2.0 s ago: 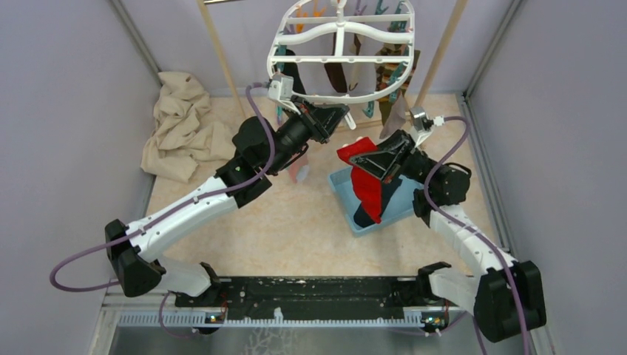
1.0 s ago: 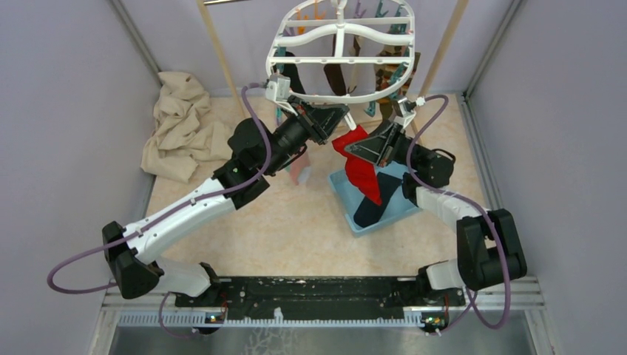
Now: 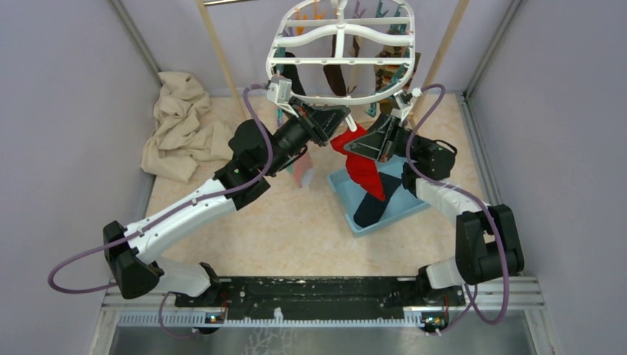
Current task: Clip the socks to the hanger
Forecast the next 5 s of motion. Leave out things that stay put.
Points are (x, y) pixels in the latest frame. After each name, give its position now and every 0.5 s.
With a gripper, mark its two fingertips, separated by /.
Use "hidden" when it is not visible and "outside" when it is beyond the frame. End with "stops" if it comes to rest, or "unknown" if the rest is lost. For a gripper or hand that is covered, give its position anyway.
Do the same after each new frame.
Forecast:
red sock: (360, 160) (362, 163) (361, 160) (359, 153) (359, 151) (359, 151) (360, 150) (356, 138) (363, 136) (363, 128) (361, 126)
white clip hanger: (340, 49) (340, 49) (341, 48) (342, 47) (341, 47) (339, 44) (335, 38) stops
robot's left gripper: (348, 108)/(348, 108) (348, 108)/(348, 108) (348, 108)/(348, 108) (348, 107)/(348, 107) (347, 107)/(347, 107) (344, 106)/(351, 109) (343, 107)/(358, 114) (340, 109)/(356, 117) (333, 108)/(350, 116) (337, 111)/(357, 118) (331, 114)/(353, 121)
robot's right gripper: (343, 145)/(343, 144) (345, 147)/(345, 147) (344, 145)/(344, 145) (342, 133)/(342, 133) (342, 133)/(342, 132) (342, 133)/(342, 132) (342, 130)/(342, 129) (347, 124)/(339, 117) (357, 124)/(354, 120) (358, 119)/(368, 116) (375, 119)/(391, 116)

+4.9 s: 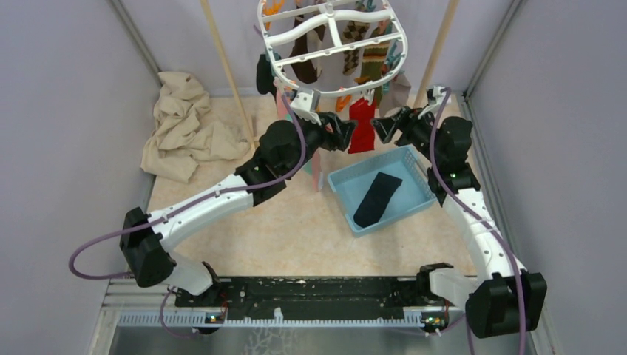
red sock: (362, 126) (359, 126) (350, 128) (345, 129) (341, 130) (342, 131) (345, 131) (350, 128) (344, 130) (348, 127) (351, 128)
robot's left gripper: (334, 114)/(355, 121) (319, 126)/(343, 133) (306, 130)/(332, 138) (299, 129)/(325, 136) (297, 112)/(324, 116) (312, 111)/(338, 116) (301, 99)/(330, 106) (305, 98)/(333, 106) (307, 92)/(331, 99) (320, 93)/(320, 93) (336, 100)/(337, 100)
robot's right gripper: (372, 119)/(390, 117) (354, 130)/(365, 123) (336, 128)/(345, 121) (324, 121)/(333, 114) (342, 122)/(352, 116) (360, 131)/(370, 126) (361, 135)/(372, 130) stops

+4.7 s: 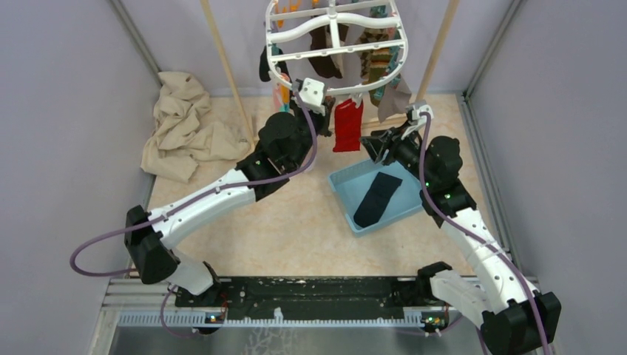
red sock: (348, 126) (353, 130) (362, 131) (364, 136) (365, 142) (365, 145) (367, 139) (368, 128) (360, 127) stops
white clip hanger: (335, 36) (338, 41) (342, 46) (345, 48) (349, 51) (351, 50) (351, 46) (345, 41) (339, 40) stops
robot's left gripper: (331, 97)/(332, 98) (337, 101)/(339, 102) (346, 107)/(348, 108) (356, 118)/(358, 119) (355, 117)/(356, 118) (352, 113)/(354, 114) (347, 113)/(356, 119) (333, 111)/(351, 120) (326, 107)/(348, 114) (326, 106)/(348, 113) (327, 96)/(350, 101)
robot's right gripper: (361, 136)/(372, 131) (359, 141)/(369, 135) (354, 144)/(361, 135) (352, 137)/(359, 128) (347, 133)/(353, 124) (344, 127)/(344, 126) (344, 120)/(345, 119) (345, 114)/(346, 113) stops

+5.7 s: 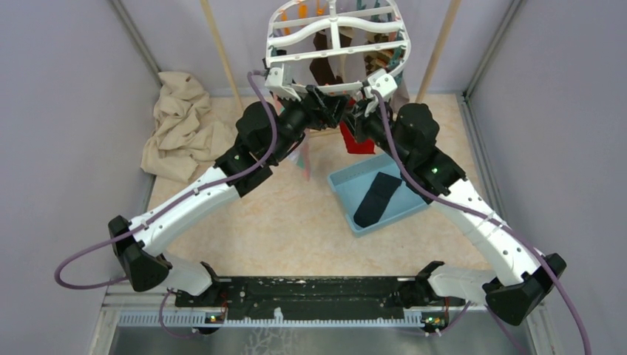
robot's left gripper: (326, 93)/(348, 94) (329, 92)/(342, 92) (330, 93)/(345, 93) (336, 93)/(337, 93) (334, 93)/(335, 93) (334, 93)/(337, 93) (329, 90)/(331, 91) (332, 94)/(335, 94) (337, 96)/(339, 97) stops
robot's right gripper: (340, 110)/(341, 109) (339, 109)/(340, 108) (337, 110)/(339, 109) (338, 110)/(339, 109) (339, 111)/(340, 110) (336, 115)/(340, 112) (356, 129)/(367, 119) (338, 133)/(345, 124) (334, 122)/(338, 117) (334, 121)/(340, 112) (338, 114)/(339, 113)

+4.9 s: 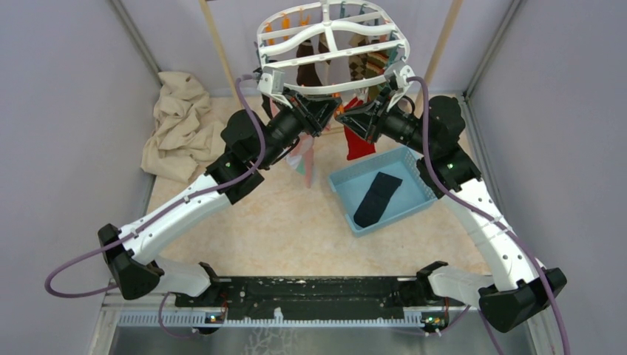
red sock: (358, 130) (357, 129) (356, 127) (355, 128) (352, 128) (350, 128) (349, 128) (350, 128) (349, 129) (346, 133) (344, 135)
robot's left gripper: (337, 98)/(340, 99) (336, 98)/(343, 100) (331, 96)/(345, 98) (335, 98)/(349, 98) (335, 96)/(345, 96) (338, 96)/(338, 96) (337, 95)/(337, 95) (337, 98)/(337, 98) (335, 103)/(335, 103) (331, 104)/(331, 104) (328, 104)/(328, 104)
robot's right gripper: (338, 114)/(339, 113) (338, 114)/(340, 113) (343, 110)/(344, 108) (338, 113)/(339, 111) (339, 112)/(340, 110) (339, 112)/(340, 110) (337, 123)/(353, 111) (381, 143)/(409, 139) (387, 175)/(410, 182) (384, 180)/(405, 187) (387, 181)/(400, 186)

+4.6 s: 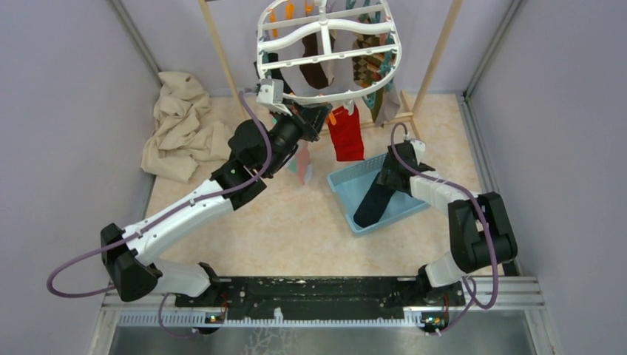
dark navy sock: (377, 199) (375, 199) (368, 199) (361, 200) (356, 204) (355, 204) (354, 204) (356, 204) (360, 203) (360, 204) (365, 203)
robot's right gripper: (385, 180)/(405, 187) (389, 181)/(396, 184) (392, 175)/(393, 175) (381, 159)/(382, 159) (349, 196)/(350, 196) (344, 197)/(344, 196) (337, 202)/(344, 197) (343, 194)/(352, 189) (357, 188)/(377, 183) (355, 209)/(371, 204) (370, 203)/(370, 202)

